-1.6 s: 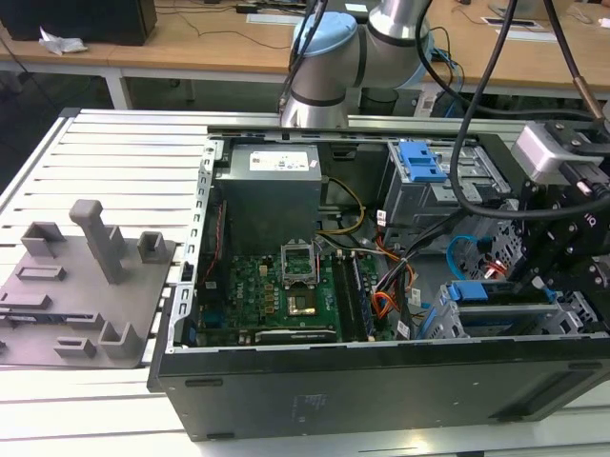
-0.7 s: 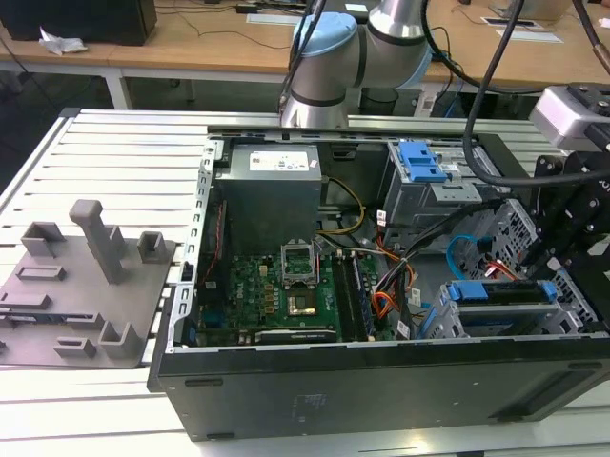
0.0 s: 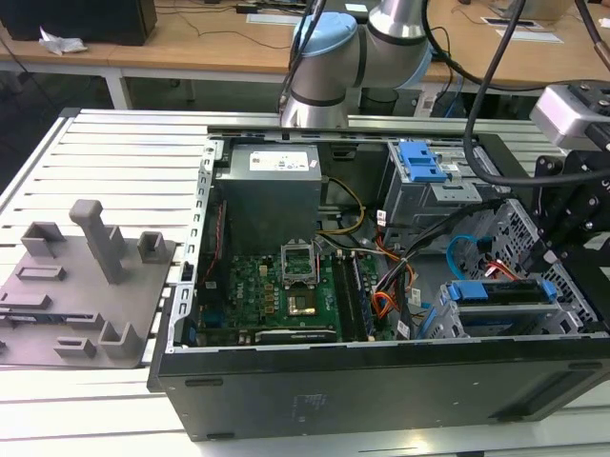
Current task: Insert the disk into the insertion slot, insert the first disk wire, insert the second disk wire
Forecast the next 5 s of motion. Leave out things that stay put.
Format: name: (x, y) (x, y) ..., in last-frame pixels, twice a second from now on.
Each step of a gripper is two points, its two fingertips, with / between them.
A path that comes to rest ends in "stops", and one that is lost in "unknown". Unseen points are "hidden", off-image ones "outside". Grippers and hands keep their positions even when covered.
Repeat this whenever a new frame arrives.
gripper: (535, 262)/(535, 262) (528, 262)/(529, 262) (524, 260)/(524, 261) (524, 260)/(524, 261) (524, 260)/(524, 260) (524, 260)/(524, 260) (518, 250)/(530, 271) (514, 244)/(526, 265) (505, 229)/(517, 248) (504, 230)/(519, 249) (484, 227)/(498, 245)

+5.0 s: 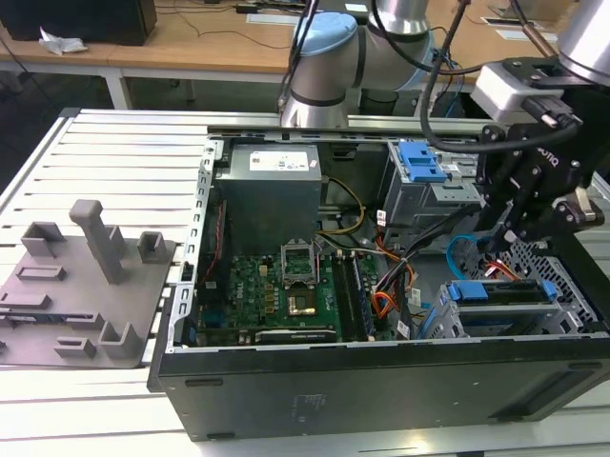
gripper: (484, 227)/(498, 245) (478, 235)/(492, 253) (477, 236)/(491, 255) (480, 242)/(487, 250) (482, 244)/(485, 248) (485, 249)/(488, 254) (490, 260)/(493, 264) (488, 265)/(492, 270) stops

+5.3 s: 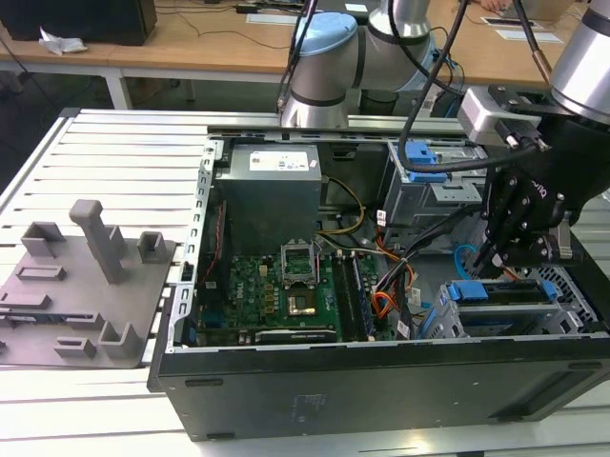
gripper: (486, 264)/(489, 269) (486, 263)/(487, 268) (485, 263)/(486, 268) (486, 263)/(486, 268) (488, 263)/(490, 268) (498, 265)/(500, 270) (502, 269)/(504, 274) (504, 271)/(506, 276) (506, 274)/(509, 279) (506, 274)/(508, 279) (505, 269)/(507, 274)

